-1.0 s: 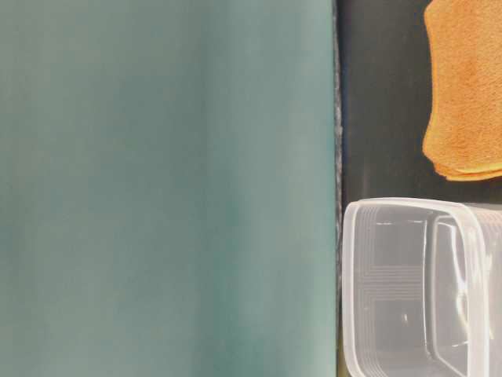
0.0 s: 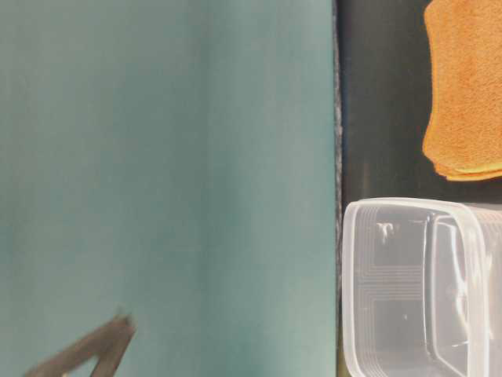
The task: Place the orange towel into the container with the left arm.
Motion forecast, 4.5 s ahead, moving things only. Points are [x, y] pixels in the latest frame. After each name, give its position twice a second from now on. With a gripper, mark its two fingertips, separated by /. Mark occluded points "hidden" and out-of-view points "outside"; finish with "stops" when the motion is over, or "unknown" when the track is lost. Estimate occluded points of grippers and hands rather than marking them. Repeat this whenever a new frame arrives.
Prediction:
orange towel: [468, 88] [468, 88] [468, 88] [469, 85] [479, 84] [327, 130] [268, 197] [301, 271] [382, 300] [453, 297]
black robot gripper: [124, 316]/[133, 325] [261, 138]/[267, 150] [430, 64]/[432, 75] [494, 45]/[494, 56] [500, 52]/[500, 63] [315, 123]/[316, 134] [242, 204]/[243, 215] [277, 280]/[279, 292] [250, 295]/[254, 311] [206, 276]/[212, 298]

